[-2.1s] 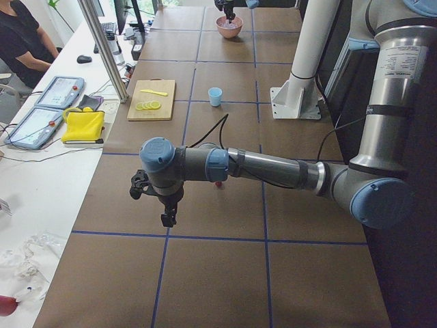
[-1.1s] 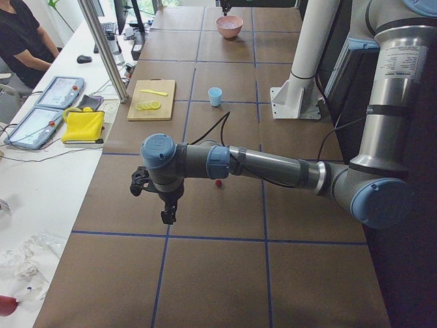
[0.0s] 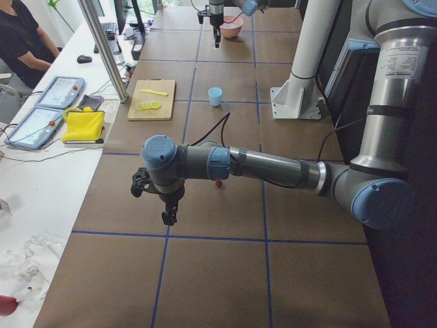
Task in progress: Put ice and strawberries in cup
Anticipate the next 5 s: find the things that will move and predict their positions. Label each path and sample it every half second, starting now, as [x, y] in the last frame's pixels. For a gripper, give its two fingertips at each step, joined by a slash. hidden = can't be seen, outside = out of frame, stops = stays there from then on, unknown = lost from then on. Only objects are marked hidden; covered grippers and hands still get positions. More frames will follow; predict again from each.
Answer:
robot's left gripper: [174, 222]/[181, 197] [174, 221]/[181, 197] [174, 221]/[181, 197] [174, 221]/[181, 197] [174, 220]/[180, 196] [174, 220]/[180, 196] [177, 206]/[182, 183] [198, 184]/[200, 164] [208, 180]/[208, 163] [212, 187]/[211, 171] [215, 189]/[214, 173]
robot's right gripper: [220, 50]/[220, 48] [222, 72]/[221, 70] [217, 89]/[217, 86] [220, 92]/[219, 90] [220, 93]/[220, 90] [220, 94]/[219, 87] [220, 93]/[219, 83] [215, 74]/[214, 65] [210, 49]/[208, 42] [208, 33]/[205, 26] [208, 25]/[206, 19]

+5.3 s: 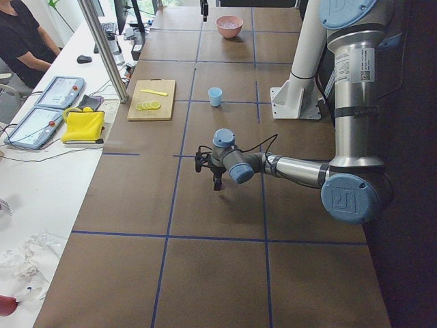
robot's left gripper: [216, 190]/[216, 173] [218, 190]/[218, 175] [220, 191]/[220, 178] [220, 190]/[220, 178] [220, 189]/[219, 177] [220, 189]/[220, 179] [219, 185]/[219, 180] [218, 159]/[218, 154] [214, 112]/[213, 108] [214, 89]/[213, 85] [214, 89]/[214, 85]
robot's right gripper: [208, 25]/[206, 18] [208, 25]/[206, 18] [208, 25]/[206, 18] [209, 25]/[207, 18] [210, 25]/[208, 18] [210, 25]/[208, 18] [210, 25]/[208, 19] [210, 22]/[208, 16] [211, 14]/[208, 8] [213, 4]/[210, 0] [214, 2]/outside

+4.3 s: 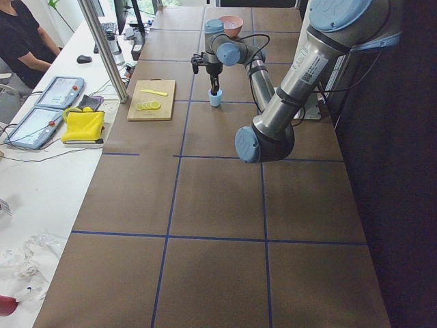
robot's left gripper: [215, 96]/[214, 92] [214, 88]/[213, 84] [215, 91]/[215, 87] [216, 92]/[216, 89] [216, 94]/[216, 84] [210, 97]/[211, 86] [197, 116]/[202, 104] [176, 139]/[185, 126] [158, 175]/[169, 157] [160, 215]/[171, 192] [178, 235]/[186, 211]
robot's right gripper: [211, 7]/[209, 2] [214, 2]/outside [214, 2]/outside [214, 1]/outside [213, 1]/outside outside outside stops

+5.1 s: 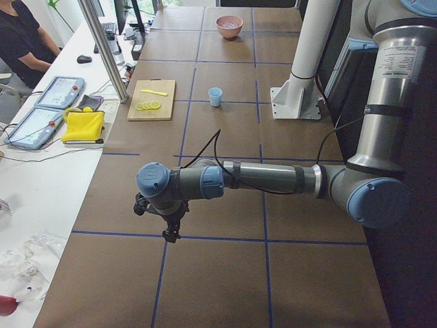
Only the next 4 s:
robot's left gripper: [179, 238]/[187, 213] [176, 243]/[184, 217] [173, 247]/[180, 220] [174, 256]/[180, 229] [183, 254]/[187, 228] [186, 251]/[190, 225] stops

